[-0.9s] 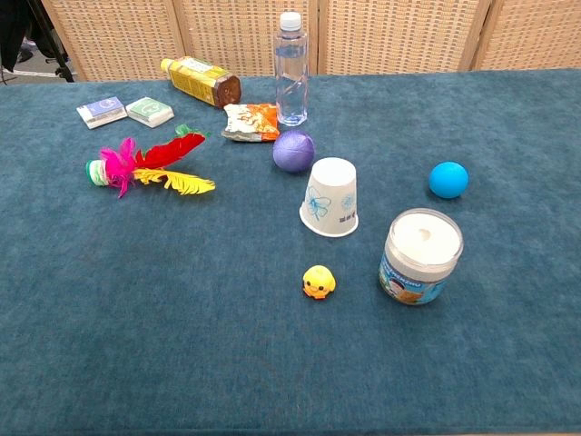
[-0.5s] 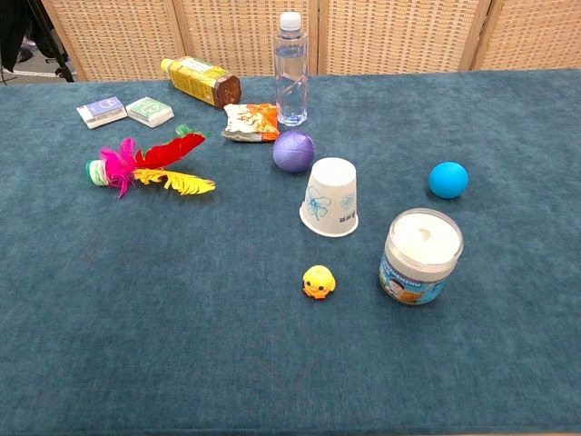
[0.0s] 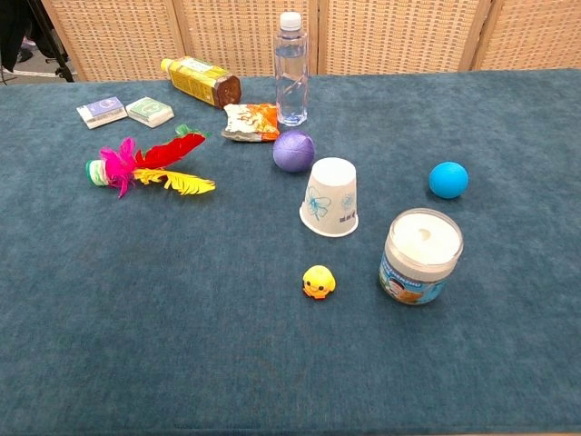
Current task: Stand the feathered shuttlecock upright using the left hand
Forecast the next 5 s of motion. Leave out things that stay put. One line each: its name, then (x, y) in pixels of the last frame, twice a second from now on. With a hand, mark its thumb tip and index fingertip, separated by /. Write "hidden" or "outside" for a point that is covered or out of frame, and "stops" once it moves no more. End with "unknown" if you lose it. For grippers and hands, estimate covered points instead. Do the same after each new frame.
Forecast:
colorful feathered shuttlecock: (148, 164) (148, 164) (148, 164) (148, 164) (148, 164) (148, 164) (149, 164) (160, 151) (186, 116) (174, 115) (165, 123)
left robot hand: outside outside (62, 173)/(87, 119) (123, 166)/(136, 129) (172, 159)/(178, 132) (188, 156)/(190, 133) (182, 150)/(182, 136) (183, 131)/(182, 122) (175, 90)/(173, 75) (162, 82)/(158, 70) (155, 97)/(147, 88)

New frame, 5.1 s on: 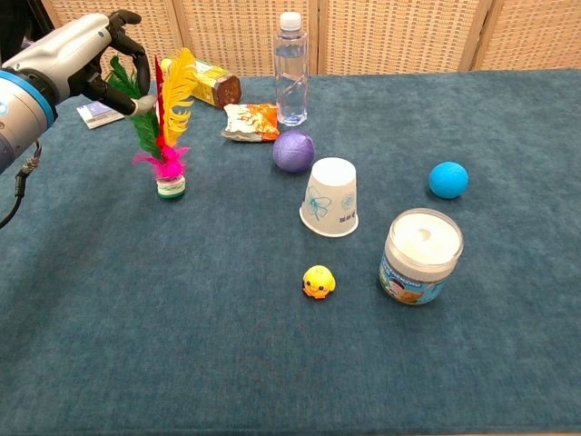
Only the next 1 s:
colorful feathered shuttlecock: (163, 124) (158, 131) (153, 133)
left robot hand: (153, 100)/(144, 92) (155, 86)/(157, 66) (102, 81)/(94, 0)

